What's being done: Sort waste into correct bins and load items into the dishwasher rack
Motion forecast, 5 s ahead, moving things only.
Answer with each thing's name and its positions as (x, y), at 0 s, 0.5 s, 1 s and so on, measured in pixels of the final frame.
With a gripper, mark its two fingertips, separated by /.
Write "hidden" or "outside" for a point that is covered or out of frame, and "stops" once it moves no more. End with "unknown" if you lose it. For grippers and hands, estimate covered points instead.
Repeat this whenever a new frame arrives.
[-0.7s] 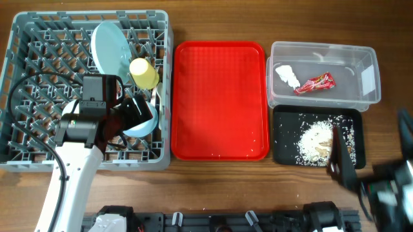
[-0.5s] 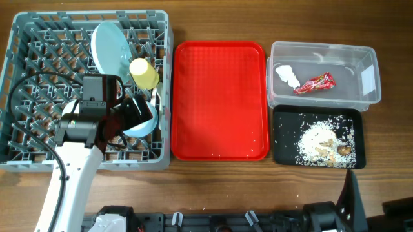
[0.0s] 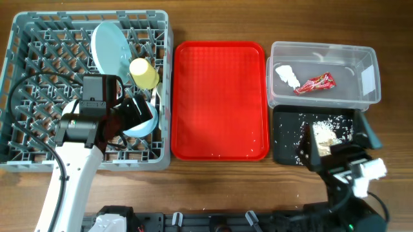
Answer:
robot's left gripper: (114, 120)/(145, 107) (114, 120)/(145, 107) (114, 120)/(145, 107) (114, 120)/(145, 107) (114, 120)/(145, 107) (100, 120)/(134, 107) (82, 164)/(119, 154) (91, 128)/(126, 130) (116, 118)/(145, 120) (115, 121)/(148, 124) (103, 122)/(139, 123)
robot's right gripper: (309, 122)/(355, 110) (282, 121)/(316, 114) (283, 122)/(317, 116) stops

